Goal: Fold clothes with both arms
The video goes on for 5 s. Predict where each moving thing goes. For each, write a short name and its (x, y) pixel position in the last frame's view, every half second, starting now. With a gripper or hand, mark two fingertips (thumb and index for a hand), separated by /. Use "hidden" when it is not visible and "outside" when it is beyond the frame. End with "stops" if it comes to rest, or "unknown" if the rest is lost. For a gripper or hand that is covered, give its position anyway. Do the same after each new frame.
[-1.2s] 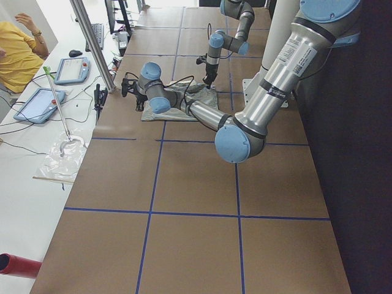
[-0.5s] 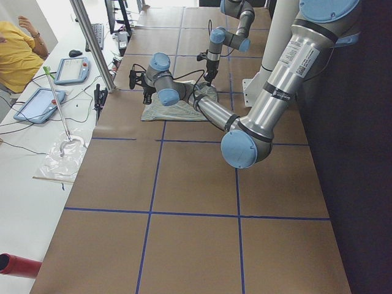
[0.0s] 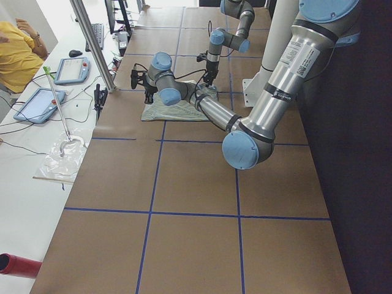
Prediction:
hand on the left: (4, 38)/(0, 34) (11, 39)/(13, 39) (14, 35)/(20, 37) (17, 32)/(23, 34) stops
hand on the right: (18, 26)/(16, 20) (20, 27)/(18, 22) (21, 28)/(20, 22) (19, 34)/(17, 29) (17, 41)/(13, 37) (17, 42)/(13, 38) stops
robot's left gripper: (146, 103)/(147, 95) (147, 104)/(147, 95) (147, 103)/(147, 95) (147, 103)/(147, 95) (148, 102)/(148, 94) (149, 100)/(149, 91) (158, 95)/(158, 87) (179, 98)/(177, 89) (201, 106)/(197, 97) (216, 113)/(212, 105) (223, 117)/(220, 110)
robot's right gripper: (207, 87)/(209, 86) (205, 89)/(211, 85) (205, 89)/(211, 85) (206, 90)/(210, 87) (207, 90)/(209, 88) (207, 90)/(208, 89) (207, 90)/(208, 89) (209, 85)/(210, 85) (213, 83)/(213, 83) stops

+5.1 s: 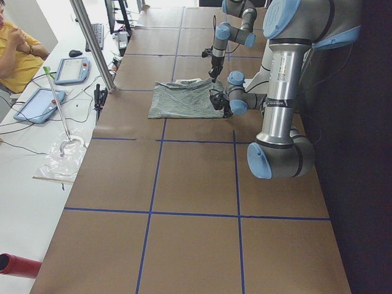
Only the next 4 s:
striped shirt: (187, 99) (187, 99) (187, 99) (186, 98) (182, 98) (178, 97) (175, 96) stops
hand on the left: (19, 32)/(24, 36) (19, 47)/(24, 52) (19, 62)/(23, 67) (20, 74)/(23, 80) (20, 80)/(23, 85) (20, 87)/(23, 91) stops
hand on the right: (17, 44)/(13, 40) (15, 39)/(12, 35) (13, 35)/(10, 29) (10, 30)/(8, 24) (8, 25)/(5, 19) (6, 20)/(2, 13) stops
robot's left gripper: (224, 118)/(220, 111) (225, 119)/(222, 113) (224, 115)/(224, 115) (225, 103)/(225, 103) (194, 94)/(194, 94) (165, 101)/(165, 101) (152, 110)/(151, 107) (142, 108)/(142, 103) (149, 96)/(148, 95)
robot's right gripper: (214, 82)/(214, 82) (214, 82)/(214, 82) (214, 82)/(214, 82) (217, 76)/(218, 76) (201, 69)/(202, 69) (177, 74)/(178, 74) (164, 79)/(165, 79) (150, 75)/(159, 73) (146, 68)/(156, 65)

